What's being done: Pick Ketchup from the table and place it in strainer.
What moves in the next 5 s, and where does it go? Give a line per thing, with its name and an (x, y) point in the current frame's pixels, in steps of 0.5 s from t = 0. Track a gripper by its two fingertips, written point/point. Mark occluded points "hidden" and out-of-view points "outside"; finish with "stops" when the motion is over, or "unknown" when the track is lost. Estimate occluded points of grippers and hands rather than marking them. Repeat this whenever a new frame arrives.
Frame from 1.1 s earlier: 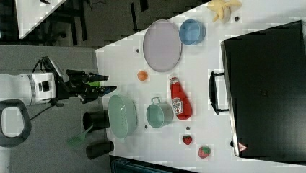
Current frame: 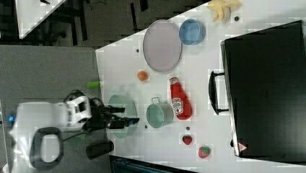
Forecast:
red ketchup bottle: (180, 99) (180, 99) (180, 99) (180, 98) (179, 97) (160, 96) (137, 95) (117, 98) (105, 112) (105, 117) (109, 121)
black robot gripper: (125, 110)/(139, 120) (145, 105)/(155, 110) (163, 101)/(169, 103) (171, 100)/(176, 101) (178, 98)/(183, 100) (160, 96)/(165, 98) (136, 95)/(142, 97) (116, 98)/(122, 100) (104, 113)/(109, 115) (106, 120)/(110, 121) (109, 123)/(113, 124)

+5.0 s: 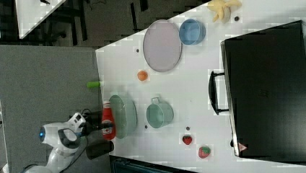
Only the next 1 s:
red ketchup bottle: (108, 121) (115, 120) (122, 118)
black robot gripper: (109, 124)/(113, 125) (101, 107)/(108, 110) (92, 90)/(102, 96)

